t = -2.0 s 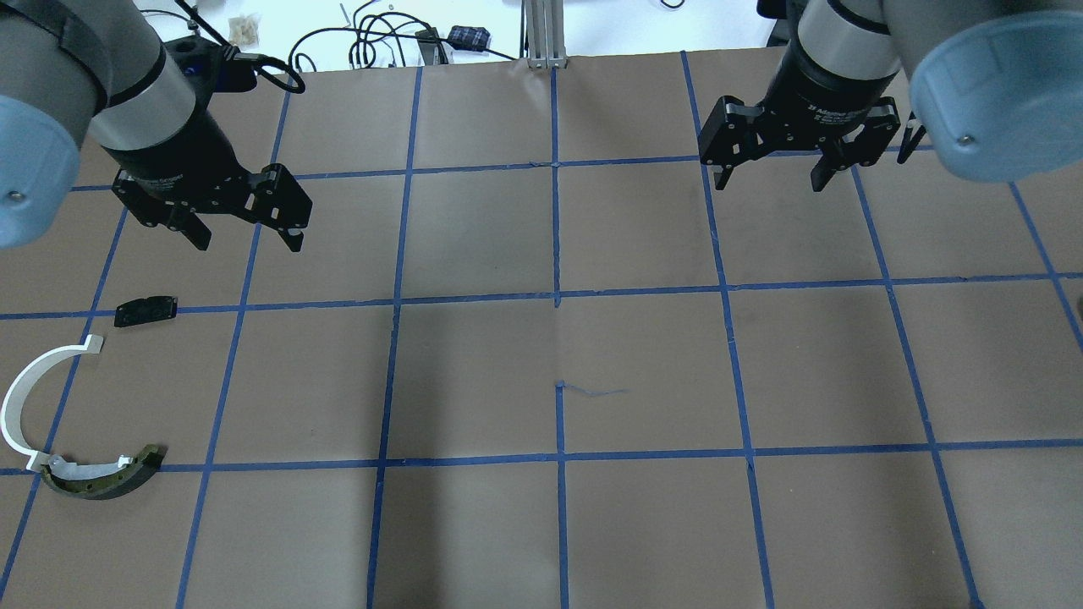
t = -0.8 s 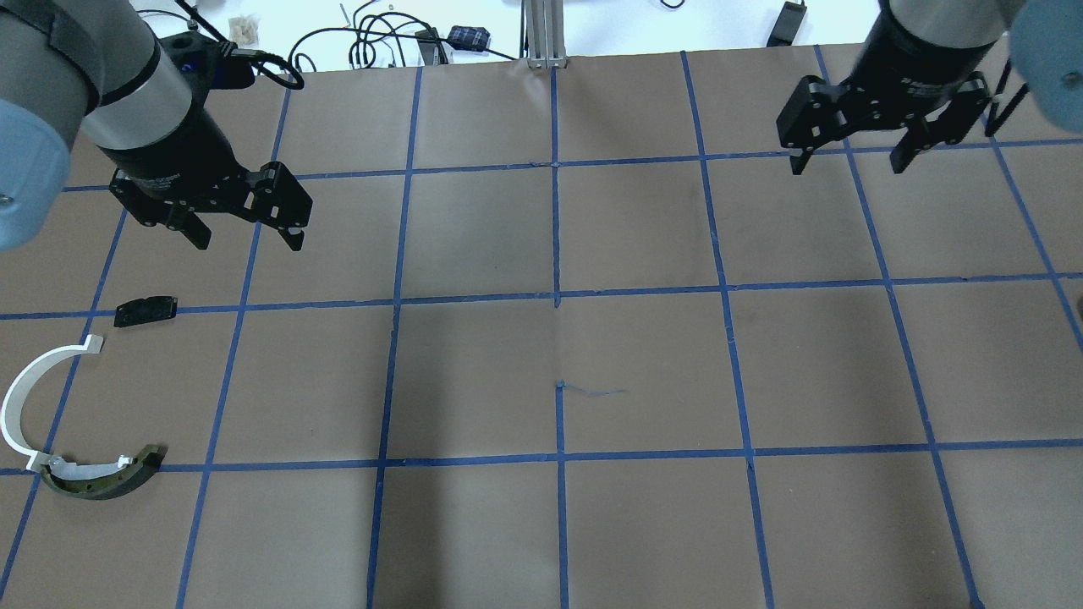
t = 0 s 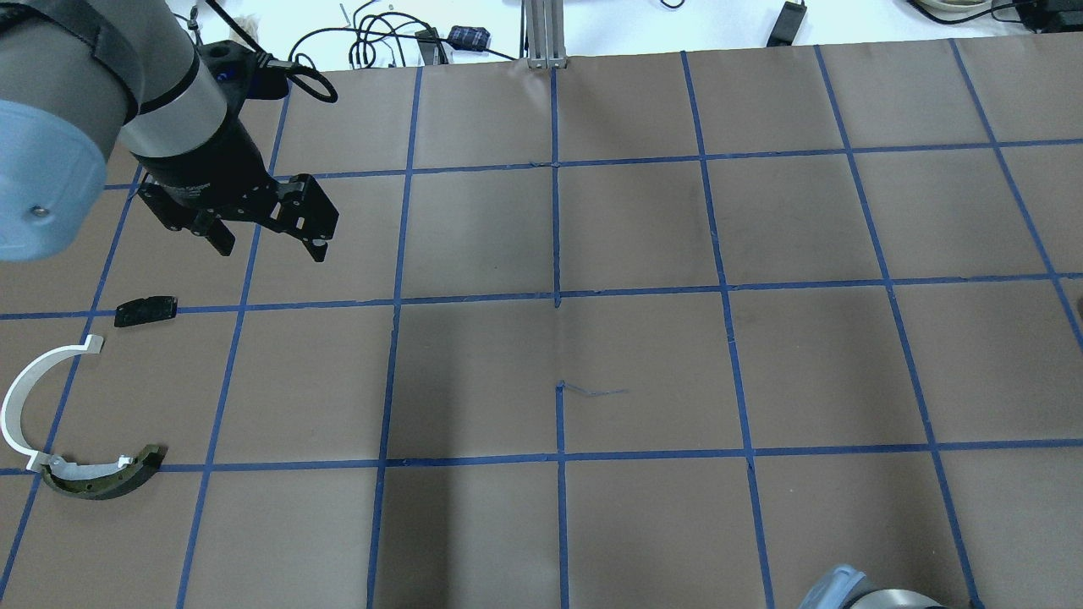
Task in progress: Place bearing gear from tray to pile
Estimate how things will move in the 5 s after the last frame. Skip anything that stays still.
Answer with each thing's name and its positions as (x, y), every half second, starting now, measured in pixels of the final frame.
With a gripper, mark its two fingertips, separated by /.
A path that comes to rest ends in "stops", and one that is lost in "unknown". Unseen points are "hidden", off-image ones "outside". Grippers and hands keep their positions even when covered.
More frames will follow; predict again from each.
small black bearing gear: hidden hidden hidden hidden hidden hidden hidden hidden (926, 261) (761, 233) (615, 237)
robot's right gripper: outside outside outside outside outside outside outside outside (1000, 268)/(1026, 269) (745, 221)/(768, 222) (588, 246)/(607, 247)

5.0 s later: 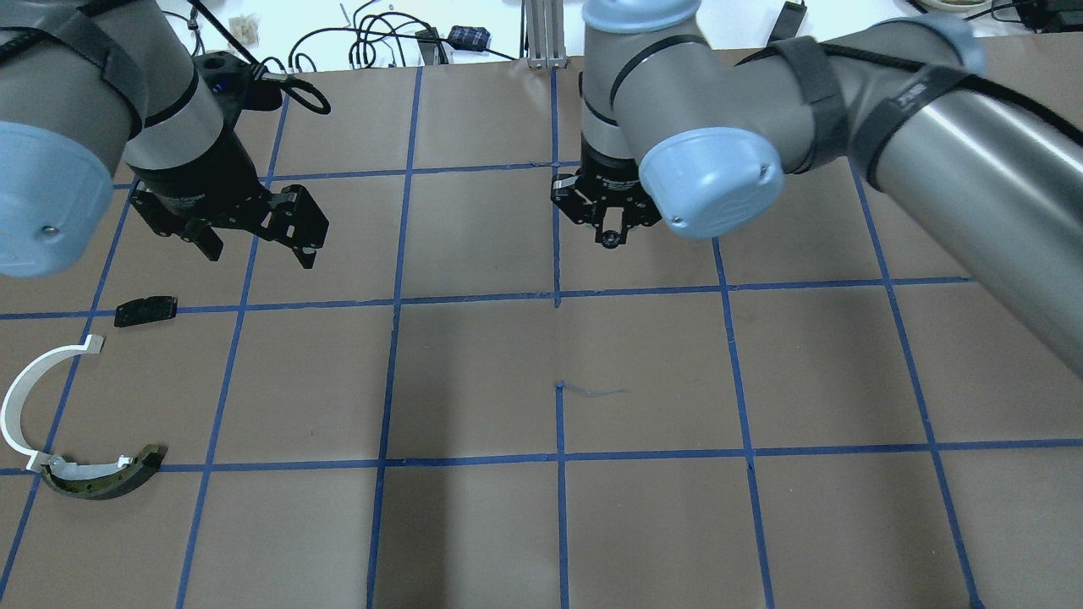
small black bearing gear: (609, 239) (561, 265) (545, 306) (518, 304) stops
robot's left gripper: (224, 253)/(309, 260) (224, 254)/(309, 261) (223, 255)/(308, 262) (252, 261)/(332, 264) (340, 258)/(412, 259) (414, 264)/(477, 269) (457, 276)/(517, 286) (477, 278)/(533, 288) (488, 292)/(541, 304) (494, 299)/(538, 309) (501, 303)/(532, 309)
robot's right gripper: (585, 248)/(603, 249) (551, 275)/(569, 276) (535, 254)/(595, 253) (626, 203)/(700, 193) (834, 191)/(918, 169) (1072, 202)/outside outside outside outside outside outside

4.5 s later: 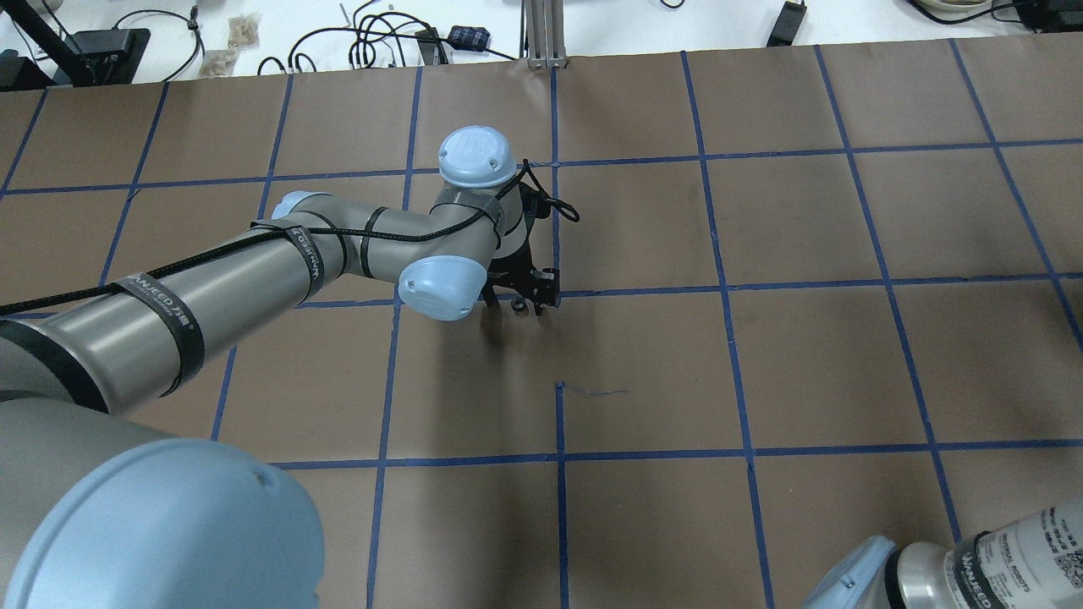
small black bearing gear: (518, 304) (514, 301) (510, 297) (505, 292) (434, 255) (257, 282) (137, 323) (83, 363) (90, 369) (100, 376) (103, 382)
small black bearing gear: hidden hidden hidden hidden hidden hidden hidden hidden hidden (801, 230) (599, 247)
robot's left gripper: (493, 299)/(539, 309) (501, 303)/(532, 310) (507, 298)/(521, 301) (498, 289)/(512, 292) (408, 246)/(422, 247) (241, 263)/(255, 265) (102, 330)/(115, 332) (79, 361)/(92, 362) (90, 368)/(102, 370) (97, 370)/(110, 371) (78, 365)/(124, 366)
robot's right gripper: outside outside outside outside outside outside outside outside (977, 219)/(993, 211) (723, 229)/(742, 225) (594, 245)/(609, 241)

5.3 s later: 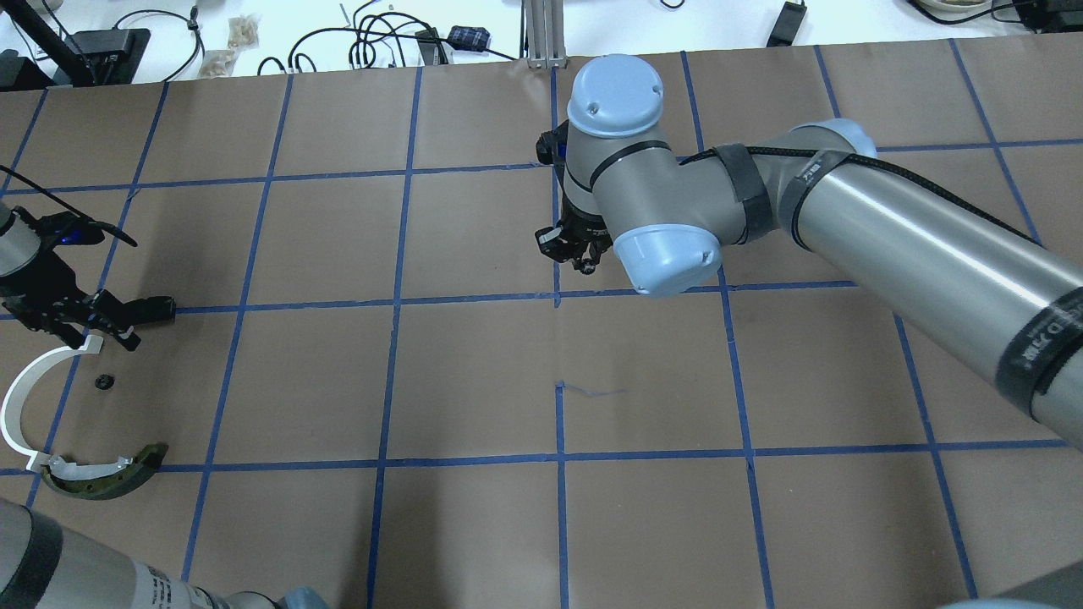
small black bearing gear: (585, 266) (568, 286) (562, 298) stops
robot's left gripper: (84, 342)/(135, 344) (140, 287)/(196, 293) (225, 255)/(282, 263) (250, 248)/(308, 256) (289, 241)/(346, 250) (386, 235)/(445, 242) (488, 256)/(546, 262) (524, 284)/(581, 293) (529, 294)/(585, 303) (535, 298)/(583, 306) (550, 302)/(569, 305)
robot's right gripper: (584, 263)/(599, 258) (568, 284)/(582, 282) (562, 290)/(578, 289) (555, 268)/(600, 263) (588, 216)/(657, 211) (700, 186)/(783, 183) (740, 189)/(828, 188) (739, 175)/(830, 174) (738, 170)/(828, 167) (732, 170)/(821, 165) (726, 170)/(815, 165)

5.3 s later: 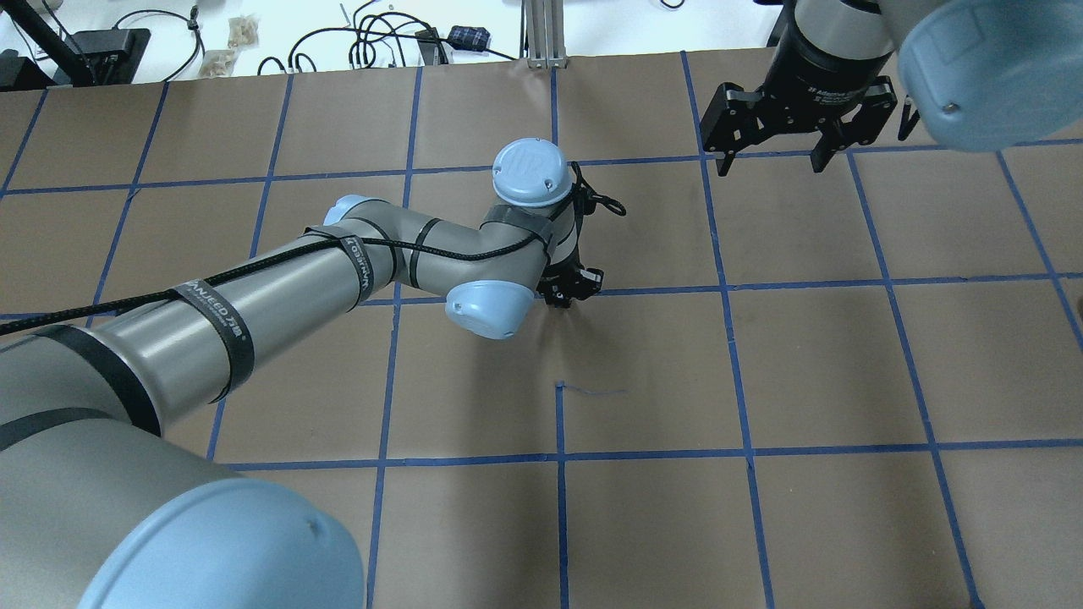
small black bearing gear: (560, 301) (538, 278) (440, 246) (320, 235) (170, 272) (97, 323) (107, 345) (112, 357) (116, 367) (120, 377) (120, 377)
robot's left gripper: (551, 297)/(568, 300) (540, 277)/(555, 279) (431, 244)/(446, 245) (285, 236)/(299, 239) (167, 268)/(182, 271) (94, 319)/(108, 322) (103, 342)/(116, 344) (109, 353)/(122, 355) (110, 363)/(122, 365) (99, 371)/(122, 373) (79, 358)/(126, 363)

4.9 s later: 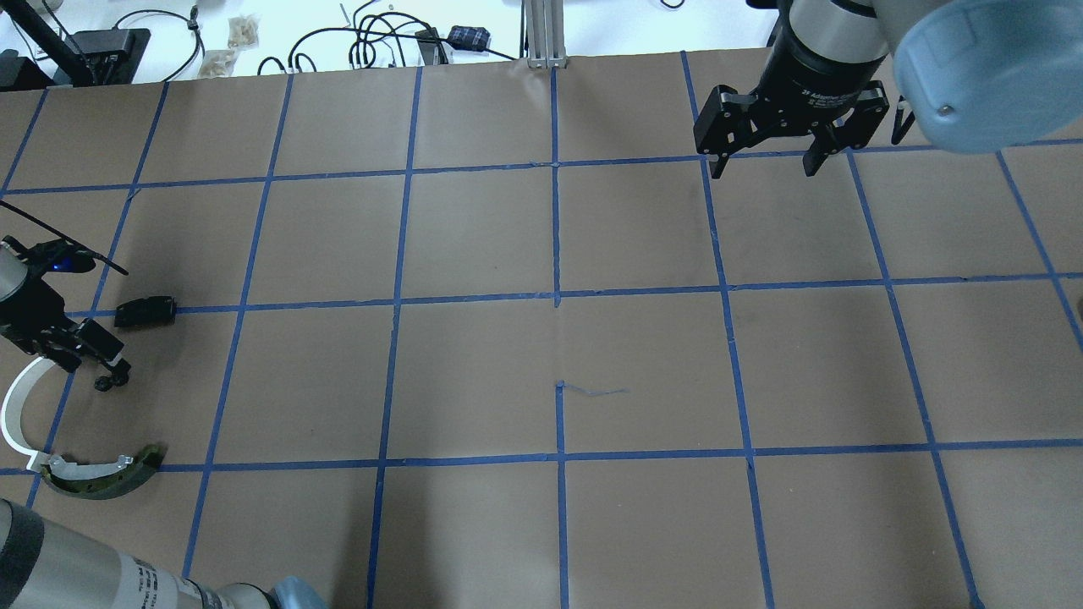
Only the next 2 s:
robot's left gripper: (82, 364)/(127, 369) (90, 298)/(146, 302) (126, 205)/(194, 206) (186, 196)/(262, 197) (244, 210)/(324, 207)

